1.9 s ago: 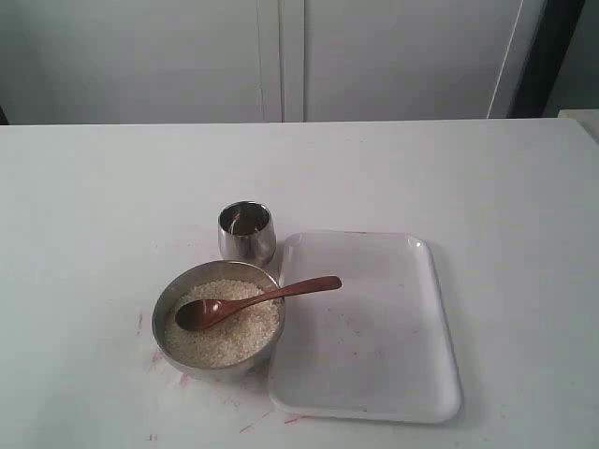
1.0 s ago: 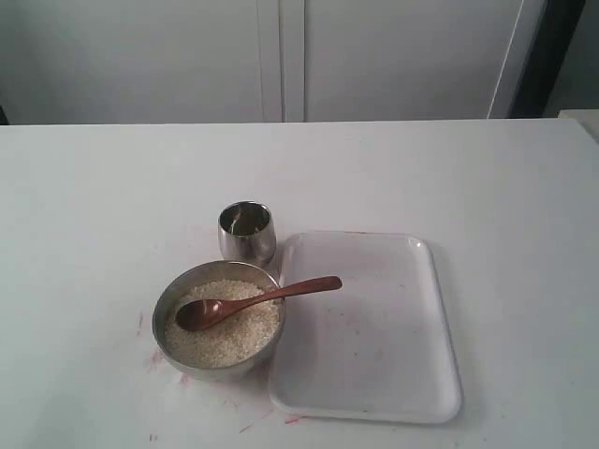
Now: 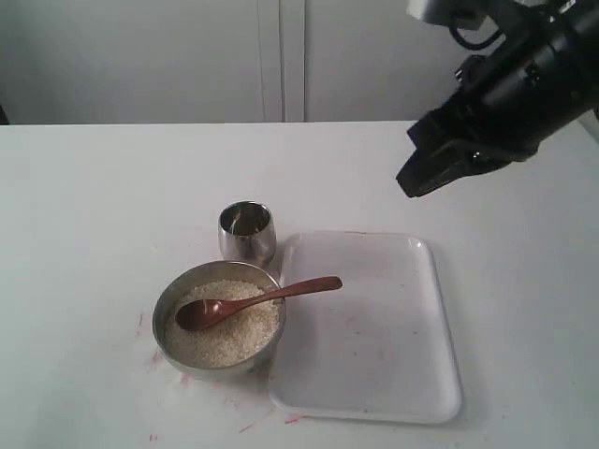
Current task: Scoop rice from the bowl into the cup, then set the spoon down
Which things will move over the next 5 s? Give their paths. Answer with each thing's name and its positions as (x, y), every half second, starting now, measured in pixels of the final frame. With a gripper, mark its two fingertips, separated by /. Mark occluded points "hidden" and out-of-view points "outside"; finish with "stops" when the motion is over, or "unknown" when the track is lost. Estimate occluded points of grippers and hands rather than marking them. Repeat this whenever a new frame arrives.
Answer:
brown wooden spoon: (255, 300) (255, 300) (255, 300) (255, 300) (255, 300) (255, 300) (255, 300) (255, 300) (255, 300) (254, 306) (253, 315)
robot's right gripper: (403, 187)/(403, 187) (318, 238)/(318, 238) (291, 313)/(284, 263) (332, 303)/(326, 247) (345, 309)/(343, 263) (329, 295)/(329, 253) (318, 299)/(317, 265) (313, 301)/(312, 268) (306, 320)/(305, 287) (297, 329)/(298, 296) (289, 335)/(289, 319)

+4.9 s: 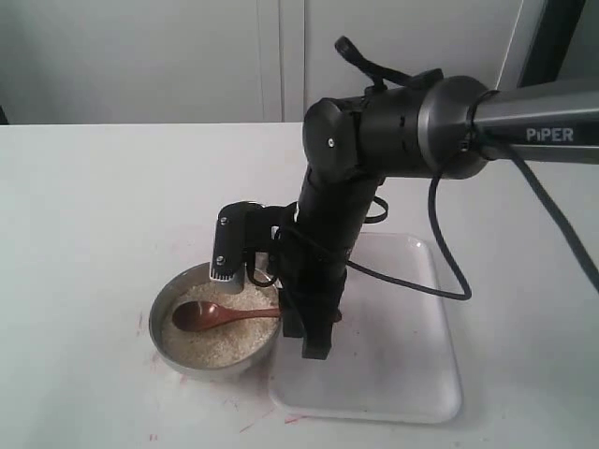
brown wooden spoon: (253, 315) hidden hidden hidden (265, 298) (262, 301) hidden (262, 309) (259, 308) (257, 309) (263, 294)
robot's right gripper: (290, 337)/(289, 317) (284, 315)/(285, 300) (312, 242)/(313, 222) (329, 281)/(328, 263) (305, 286)/(304, 269) (299, 291)/(296, 274) (305, 307)/(302, 290) (309, 317)/(309, 300) (295, 331)/(301, 314) (283, 331)/(289, 315) (295, 327)/(302, 311)

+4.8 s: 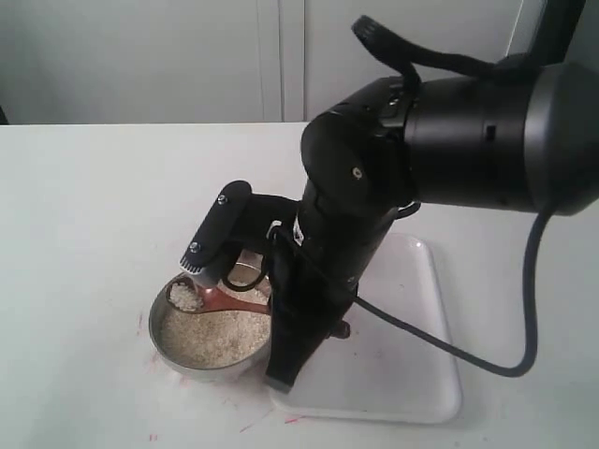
brown wooden spoon: (256, 310) (274, 270) (292, 231) (308, 199) (310, 198) (301, 191) (300, 181) (299, 178) (296, 171) (295, 163) (288, 151)
robot's right gripper: (288, 336)/(294, 319) (318, 238)/(329, 226) (344, 206)/(353, 196) (341, 212)/(346, 199) (342, 212)/(345, 198) (331, 202)/(332, 187) (333, 187)/(334, 172) (330, 186)/(330, 171) (329, 172)/(326, 157) (331, 162)/(328, 147) (321, 184)/(325, 169)

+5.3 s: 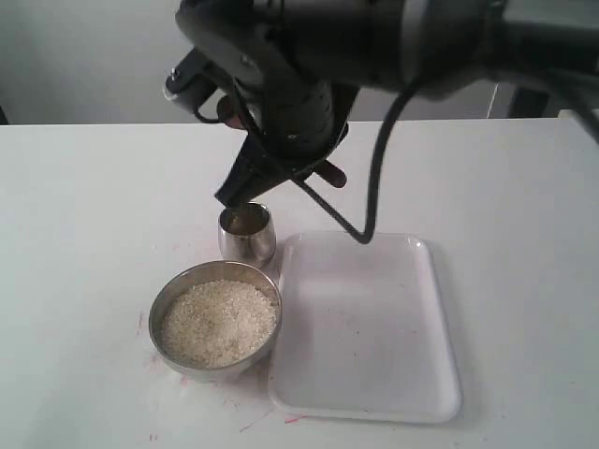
brown wooden spoon: (278, 141) (351, 219) (366, 219) (358, 230) (361, 283) (362, 306) (363, 310) (364, 316) (364, 318) (363, 323) (364, 326)
robot's right gripper: (299, 172)/(312, 160) (351, 220)/(371, 215) (336, 260)/(356, 260) (350, 310)/(367, 308) (360, 353)/(376, 352) (358, 345)/(374, 345) (364, 356)/(381, 356) (360, 357)/(376, 356) (360, 359)/(376, 359) (352, 354)/(383, 354) (366, 322)/(399, 318)

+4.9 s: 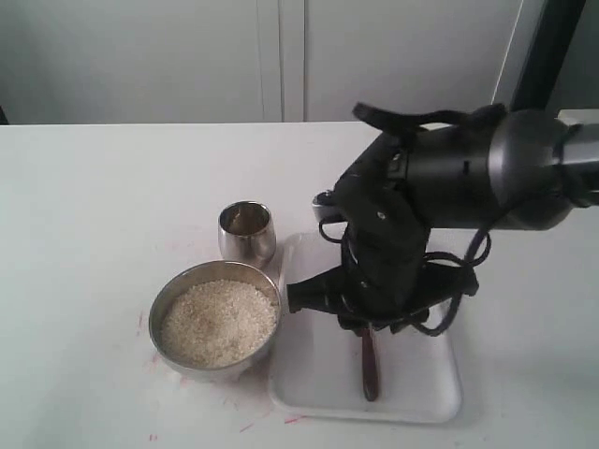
robot's right gripper: (355, 330)/(390, 327) (442, 312)/(443, 312) (453, 333)/(453, 333) (442, 163)/(443, 163) (579, 234)/(579, 234) outside outside outside outside outside outside

